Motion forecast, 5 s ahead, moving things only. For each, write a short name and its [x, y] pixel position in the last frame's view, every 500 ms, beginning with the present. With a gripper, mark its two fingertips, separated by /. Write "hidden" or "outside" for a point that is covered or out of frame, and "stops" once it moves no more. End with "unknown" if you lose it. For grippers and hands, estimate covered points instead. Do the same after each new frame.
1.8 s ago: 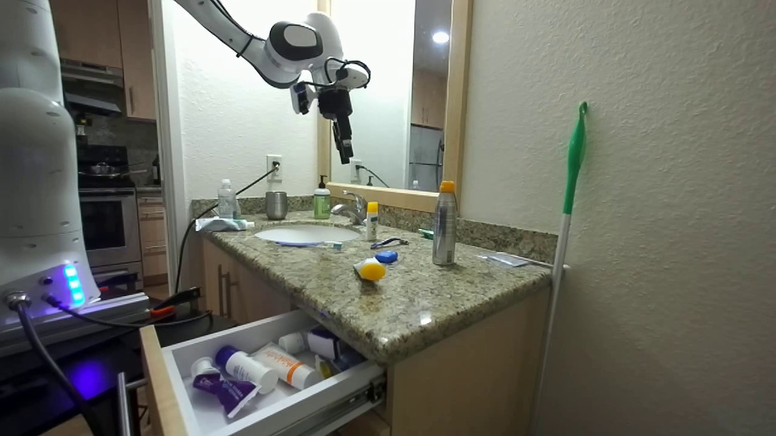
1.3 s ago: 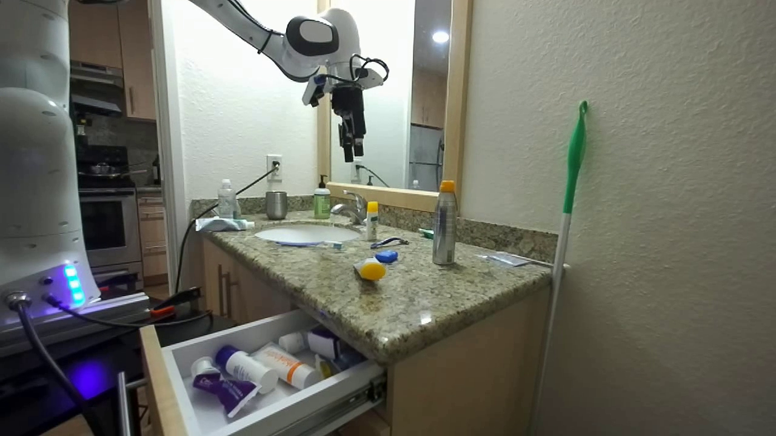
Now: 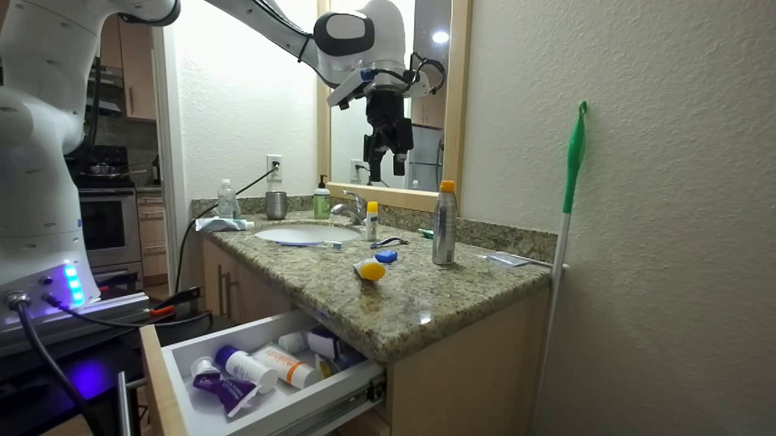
white sunscreen bottle with yellow cap: [372, 222] [372, 222] [372, 222] [372, 222] [372, 222] [372, 222] [372, 222] [372, 222] [372, 221] [370, 216] [356, 198]
gripper: [400, 176]/[377, 182] [400, 158]/[371, 171] [369, 175]/[343, 187] [374, 186]/[349, 195] [370, 186]/[347, 192] [382, 204]/[362, 203] [376, 207]/[357, 205] [374, 211]/[357, 209] [376, 212]/[368, 212] [374, 210]/[368, 209] [362, 184]/[355, 184]

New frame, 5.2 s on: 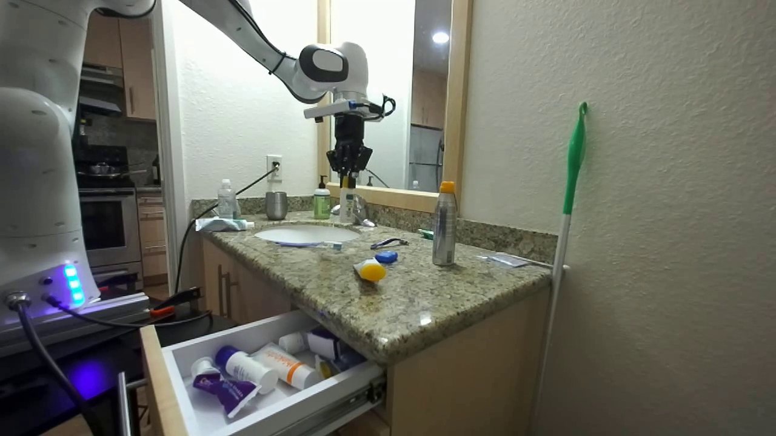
white sunscreen bottle with yellow cap: [347, 200] [303, 242] [252, 288] [224, 305] [231, 288] [256, 268] [260, 304] [238, 363] [253, 411] stops
gripper: [352, 188]/[345, 189] [316, 233]/[309, 232] [264, 276]/[260, 272] [233, 296]/[233, 290] [212, 283]/[218, 276] [255, 249]/[261, 244] [273, 286]/[278, 281] [230, 318]/[243, 311] [216, 320]/[251, 304] [177, 329]/[224, 308] [55, 367]/[136, 336]

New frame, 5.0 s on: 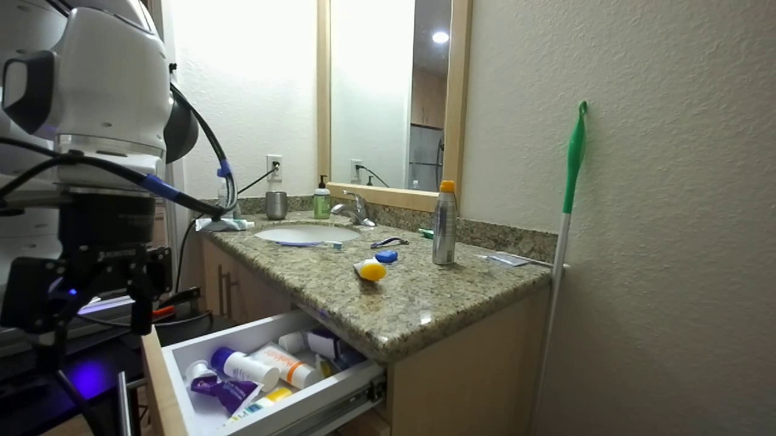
white sunscreen bottle with yellow cap: [256, 408] [256, 408] [256, 408] [258, 407] [266, 404] [279, 398] [287, 395] [287, 395] [300, 389] [320, 380] [329, 375]
white drawer with wooden front: [252, 380] [252, 380] [252, 380] [253, 380] [257, 380] [264, 380] [268, 379] [268, 379] [275, 378] [287, 377] [292, 375]
white bottle with dark blue cap: [246, 369] [246, 369] [246, 369] [247, 369] [250, 369] [262, 364] [272, 359] [270, 359] [277, 358] [298, 350] [309, 345]
purple tube: [227, 392] [227, 392] [227, 392] [228, 392] [233, 389] [245, 385] [254, 381] [254, 381] [265, 378] [286, 370] [296, 366]
white and orange tube: [286, 366] [286, 366] [286, 366] [288, 365] [293, 364] [302, 360] [308, 357] [308, 357] [317, 354] [333, 348] [341, 346]
gripper: [55, 367]/[136, 336] [131, 353]/[183, 329] [168, 349]/[205, 329] [73, 373]/[148, 352] [17, 382]/[113, 359] [111, 358]/[178, 343] [115, 356]/[180, 342] [15, 372]/[112, 355] [111, 357]/[179, 343] [167, 350]/[228, 333] [193, 363]/[255, 339]

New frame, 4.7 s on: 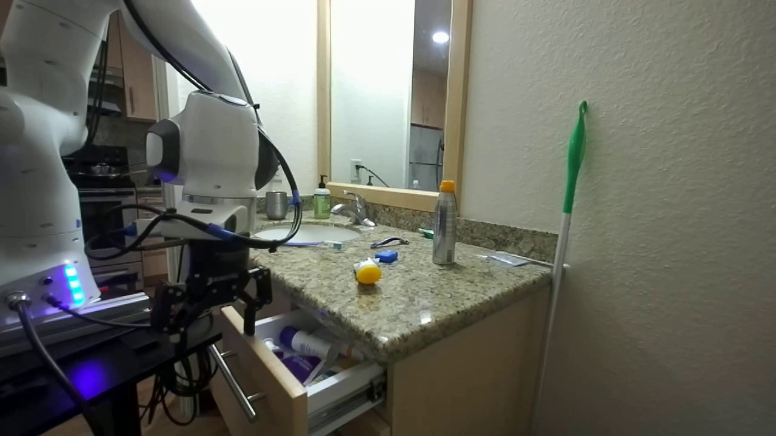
white sunscreen bottle with yellow cap: [329, 375] [329, 375] [276, 398] [297, 389] hidden hidden hidden hidden hidden hidden hidden
white drawer with wooden front: [292, 375] [292, 375] [263, 380] [273, 379] [301, 375] [304, 374] [304, 374] [304, 374] [314, 369] [335, 362] [338, 360]
white bottle with dark blue cap: [309, 345] [309, 345] [261, 365] [272, 359] [313, 344] [321, 341] [321, 340] [320, 340] [326, 339] hidden hidden
purple tube: [296, 366] [296, 366] [240, 388] [261, 380] [304, 361] [310, 358] [310, 358] [310, 358] [319, 355] hidden hidden
white and orange tube: [341, 346] [341, 346] [298, 361] [313, 355] hidden hidden hidden hidden hidden hidden hidden
gripper: [183, 357]/[244, 336] [194, 366]/[254, 339] [116, 403]/[184, 363] [152, 393]/[210, 358] [227, 367]/[272, 338] [223, 370]/[269, 338] [210, 360]/[258, 327] [179, 370]/[229, 337] [229, 367]/[267, 340] [245, 382]/[283, 356] [246, 340]/[282, 314]

